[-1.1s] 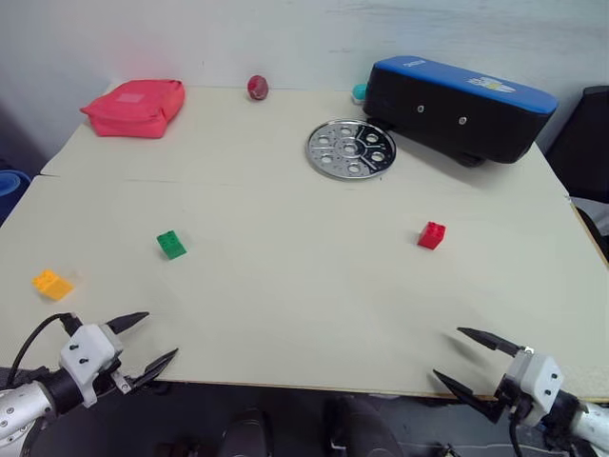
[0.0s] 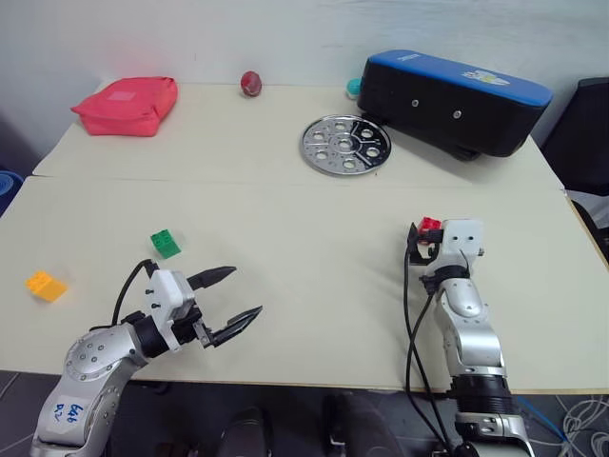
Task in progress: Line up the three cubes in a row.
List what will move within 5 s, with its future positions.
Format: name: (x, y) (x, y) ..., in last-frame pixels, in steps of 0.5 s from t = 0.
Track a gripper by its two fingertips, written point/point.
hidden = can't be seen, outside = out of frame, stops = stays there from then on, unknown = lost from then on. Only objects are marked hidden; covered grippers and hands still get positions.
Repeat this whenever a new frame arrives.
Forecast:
red toy brick: (428, 230) (423, 222) (377, 302) (370, 319) (373, 320) (381, 322) stops
green toy brick: (166, 244) (166, 244) (166, 244) (166, 244) (170, 243) (182, 239) (182, 239) (185, 238) (251, 278) (318, 319) (321, 317)
yellow toy brick: (46, 287) (48, 285) (46, 287) (49, 287) (53, 284) (65, 275) stops
left gripper: (237, 268)/(263, 307) (239, 265)/(265, 304) (233, 276)/(257, 315) (212, 284)/(238, 320) (129, 298)/(168, 316) (95, 287)/(140, 282) (164, 234)/(199, 232) (174, 232)/(194, 230) (248, 269)/(257, 281) (324, 307)/(322, 333) (326, 299)/(322, 329)
right gripper: (444, 223)/(413, 223) (435, 212)/(411, 215) (375, 286)/(369, 312) (366, 296)/(367, 326) (390, 266)/(387, 318) (407, 260)/(394, 307) (390, 249)/(382, 303) (386, 257)/(379, 311) (420, 274)/(408, 327) (450, 291)/(437, 345) (445, 301)/(435, 359)

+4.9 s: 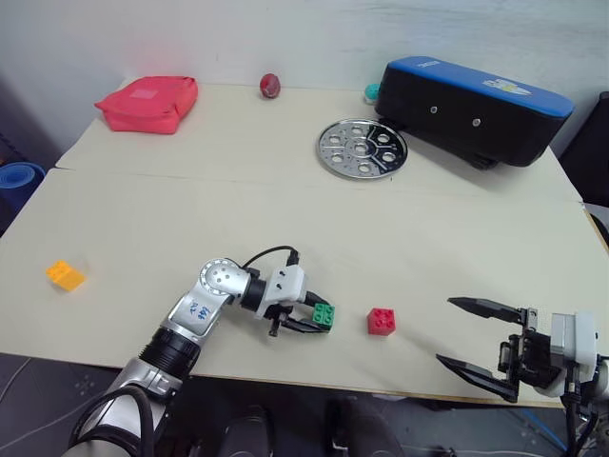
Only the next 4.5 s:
yellow toy brick: (65, 275) (62, 278) (66, 274) (50, 285) (57, 276) (56, 278) (50, 274) (111, 220) (249, 304) (261, 306)
left gripper: (331, 306)/(327, 330) (233, 305)/(246, 333) (29, 355)/(82, 348) (2, 308)/(55, 290) (14, 288)/(55, 271) (31, 286)/(60, 273) (39, 280)/(59, 270) (99, 229)/(123, 227) (245, 291)/(244, 317) (258, 293)/(256, 317)
right gripper: (447, 299)/(436, 356) (425, 297)/(419, 357) (385, 275)/(383, 335) (378, 259)/(372, 316) (381, 273)/(377, 329) (383, 286)/(380, 342) (385, 297)/(383, 352) (387, 299)/(382, 354) (410, 281)/(400, 338) (420, 294)/(404, 349)

